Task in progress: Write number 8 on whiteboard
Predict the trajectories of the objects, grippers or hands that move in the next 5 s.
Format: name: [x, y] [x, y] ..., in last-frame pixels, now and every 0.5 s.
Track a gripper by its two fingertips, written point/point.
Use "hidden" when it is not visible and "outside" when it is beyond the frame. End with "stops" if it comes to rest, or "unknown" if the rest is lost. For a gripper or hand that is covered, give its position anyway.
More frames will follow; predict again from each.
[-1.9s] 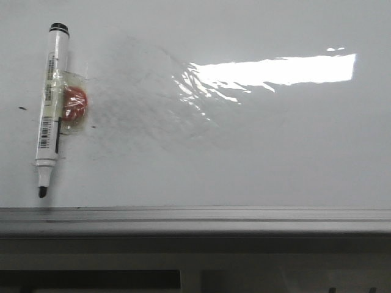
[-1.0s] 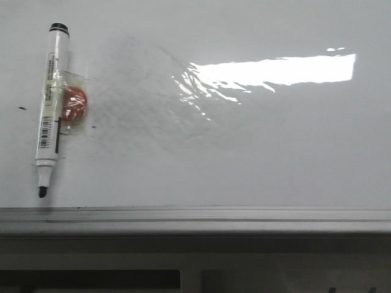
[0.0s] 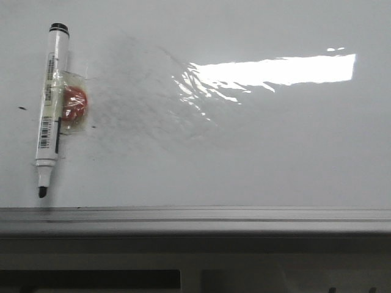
white marker with taped red magnet: [54, 108] [54, 108] [54, 108] [54, 108] [54, 108] [54, 108] [54, 108] [55, 108] [56, 108] [62, 107] [100, 101]
left gripper: outside outside outside outside outside outside outside outside outside [68, 155]/[59, 149] [94, 165]/[80, 152]

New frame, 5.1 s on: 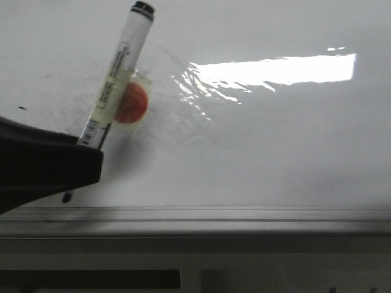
white marker with taped red magnet: [109, 100] [160, 87] [163, 62] [166, 38] [169, 14] [189, 48] [208, 61] [206, 14] [170, 20] [123, 39] [99, 57]
left gripper: [101, 167]/[86, 153] [131, 164]/[116, 140] [95, 121]/[79, 99] [59, 78]/[42, 58] [23, 35]/[5, 17] [21, 32]/[3, 16] [19, 31]/[1, 15] [19, 31]/[1, 15] [44, 56]/[26, 36] [89, 99]/[71, 72] [108, 109]/[88, 85]
right gripper: outside [202, 46]/[205, 29] outside outside outside outside [195, 37]/[225, 38] outside outside outside [89, 6]/[129, 9]

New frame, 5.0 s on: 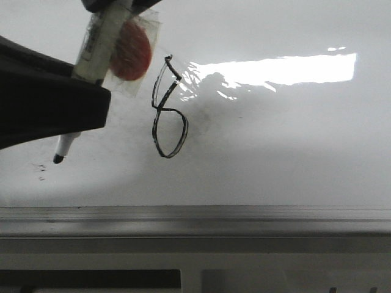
white marker with taped red magnet: [99, 57] [82, 80] [64, 116] [72, 108] [76, 104] stops
left gripper: [108, 109]/[89, 85] [94, 120]/[77, 106] [82, 143]/[66, 139] [100, 131]/[74, 134] [75, 123]/[52, 130] [20, 121]/[9, 128] outside outside outside outside outside
right gripper: [89, 6]/[129, 9] [79, 14]/[134, 24] [80, 35]/[148, 45] [90, 39]/[156, 51] [97, 42]/[160, 55] outside outside outside outside outside outside

